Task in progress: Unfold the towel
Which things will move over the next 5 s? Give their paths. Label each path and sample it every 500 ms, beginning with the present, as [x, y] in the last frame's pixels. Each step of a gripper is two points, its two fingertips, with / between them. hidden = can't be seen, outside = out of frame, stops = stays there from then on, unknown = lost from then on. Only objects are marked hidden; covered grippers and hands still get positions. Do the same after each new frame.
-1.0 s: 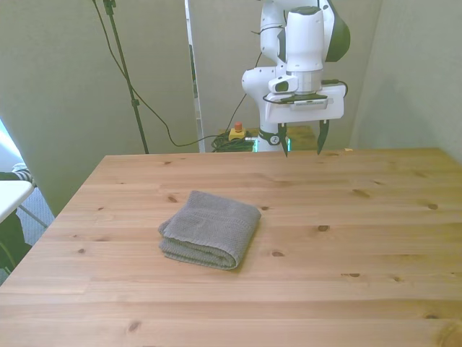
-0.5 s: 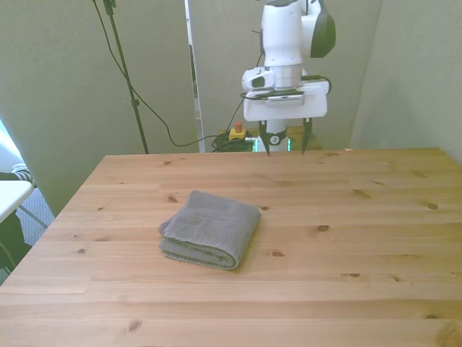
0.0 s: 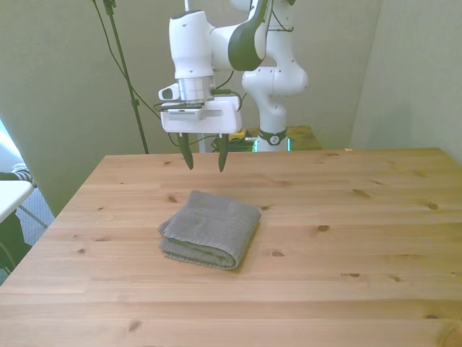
gray towel: [211, 230] [211, 230] [211, 230] [211, 230] [211, 230] [211, 230] [211, 230] [211, 229] [211, 229] [224, 233] [258, 231]
gripper: [190, 167]/[217, 169] [175, 176]/[199, 178] [173, 192]/[196, 191] [187, 197]/[210, 193] [186, 200]/[209, 195] [187, 201]/[210, 197] [190, 200]/[207, 197] [193, 198]/[201, 197] [202, 190]/[202, 190] [256, 188]/[256, 188] [316, 188]/[316, 188]

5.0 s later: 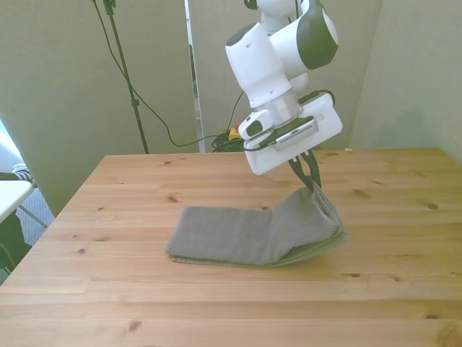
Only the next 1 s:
gripper: [316, 188]/[316, 188] [309, 190]/[315, 186] [287, 195]/[308, 189]

